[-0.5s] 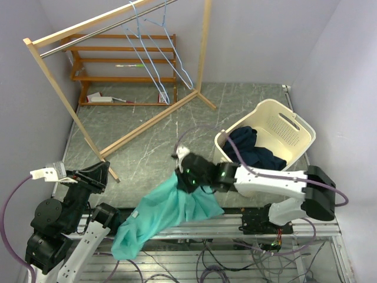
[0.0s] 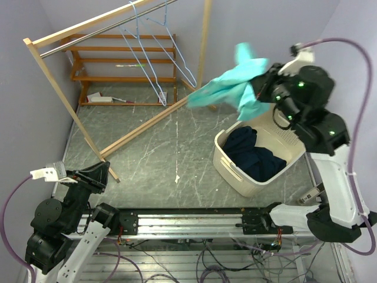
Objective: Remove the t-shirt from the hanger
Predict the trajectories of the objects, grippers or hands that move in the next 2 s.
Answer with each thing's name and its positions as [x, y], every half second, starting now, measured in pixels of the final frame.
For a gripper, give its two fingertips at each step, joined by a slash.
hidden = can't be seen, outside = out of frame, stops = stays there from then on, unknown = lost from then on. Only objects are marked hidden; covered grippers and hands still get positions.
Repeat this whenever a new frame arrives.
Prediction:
turquoise t-shirt: [239, 86] [277, 134] [261, 145] [257, 145] [256, 145]
robot's right gripper: [250, 79]/[252, 79] [280, 97]/[281, 97] [254, 106]/[277, 110] [245, 135]/[268, 137] [246, 153]/[268, 153]

